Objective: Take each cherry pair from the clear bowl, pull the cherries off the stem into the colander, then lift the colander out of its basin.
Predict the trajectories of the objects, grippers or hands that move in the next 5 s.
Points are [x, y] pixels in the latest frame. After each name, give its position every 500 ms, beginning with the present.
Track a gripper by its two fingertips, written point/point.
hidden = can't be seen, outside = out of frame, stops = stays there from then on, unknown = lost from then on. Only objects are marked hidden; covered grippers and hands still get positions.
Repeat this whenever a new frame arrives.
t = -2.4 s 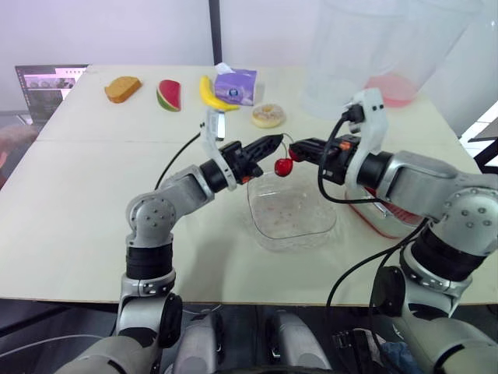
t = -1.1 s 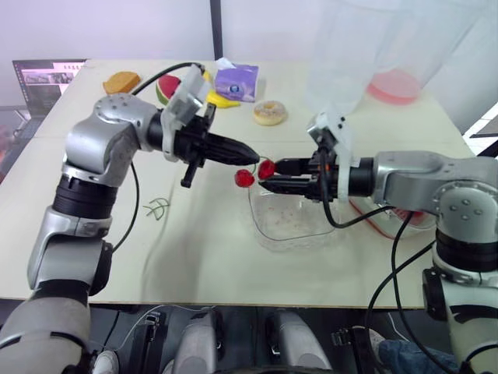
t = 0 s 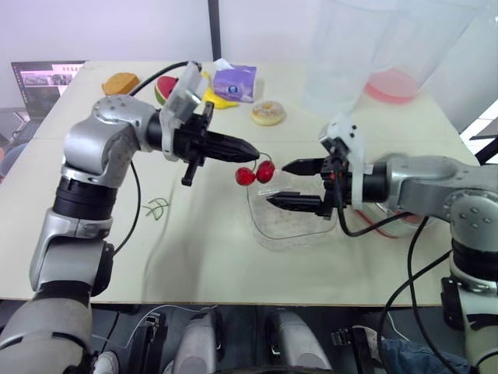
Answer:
red cherry: [265, 171] [267, 171] [270, 174] [323, 180] [376, 187] [387, 187] hidden hidden hidden hidden [389, 195]
red cherry: [245, 176] [247, 176] [248, 176] [249, 175] [250, 175] [251, 174] [252, 174] [254, 177] [266, 186] [333, 192] [419, 194]
left gripper: [259, 153]/[258, 157] [261, 153]/[259, 157] [262, 154]/[261, 157] [264, 153]/[262, 156] [266, 151]/[264, 155] [266, 151]/[265, 154] [267, 150]/[265, 153] [267, 150]/[266, 153] [268, 149]/[266, 152] [267, 149]/[265, 152] [263, 151]/[262, 154]
right gripper: [282, 168]/[266, 199] [268, 158]/[251, 187] [271, 168]/[260, 182] [322, 175]/[314, 186] [374, 183]/[367, 190] [368, 153]/[339, 164] [260, 165]/[242, 188] [254, 170]/[244, 182] [262, 180]/[256, 186] [330, 187]/[324, 192] [409, 183]/[400, 191]

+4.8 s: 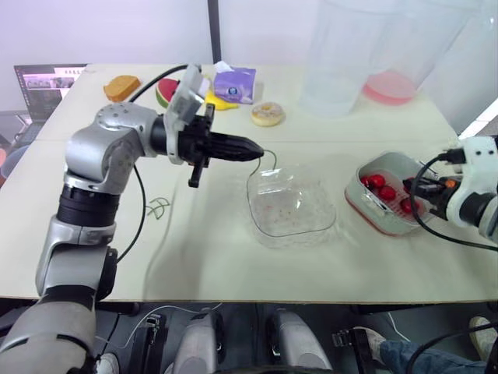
red cherry: [411, 185] hidden hidden hidden hidden hidden hidden [417, 201] hidden hidden hidden
green cherry stem: [264, 161] [264, 161] [248, 165] [207, 173] [149, 204] [147, 209] [146, 209] [146, 211] hidden hidden hidden
left gripper: [264, 150]/[262, 153] [263, 152]/[262, 155] [248, 156]/[246, 159] [207, 164]/[206, 167] [149, 196]/[148, 199] [156, 174]/[171, 199] [188, 162]/[196, 197] [206, 176]/[209, 218] [211, 179]/[214, 219] [213, 180]/[217, 220] [215, 181]/[219, 221]
right gripper: [408, 180]/[402, 184] [390, 167]/[373, 182] [359, 161]/[337, 189] [330, 189]/[317, 228] [330, 190]/[317, 229] [332, 190]/[318, 228] [356, 196]/[336, 228] [395, 198]/[367, 222] [389, 202]/[364, 218] [381, 203]/[365, 213] [377, 201]/[369, 206]

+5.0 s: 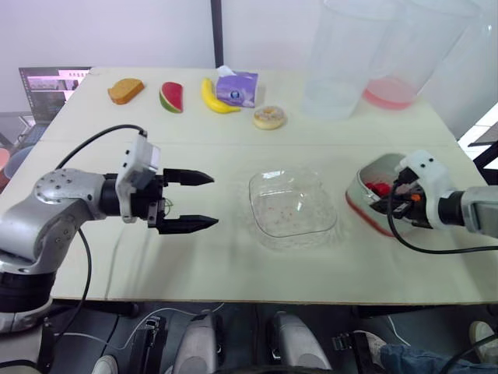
pale green colander: [395, 192] [400, 185] [404, 184] [407, 183] [409, 174] [397, 145] [331, 146] stops
left gripper: [215, 181]/[219, 221] [219, 182]/[223, 222] [219, 182]/[223, 221] [220, 180]/[224, 220] [222, 179]/[225, 219] [222, 179]/[226, 218] [224, 176]/[230, 214] [212, 159]/[226, 190] [209, 160]/[225, 189] [203, 166]/[217, 198] [197, 173]/[209, 206]
right gripper: [377, 201]/[369, 206] [384, 195]/[377, 199] [390, 195]/[383, 198] [395, 195]/[389, 198] [396, 187]/[390, 190] [384, 160]/[377, 164] [317, 158]/[311, 161] [319, 153]/[309, 162] [322, 137]/[303, 159] [342, 167]/[320, 188] [362, 197]/[337, 217]

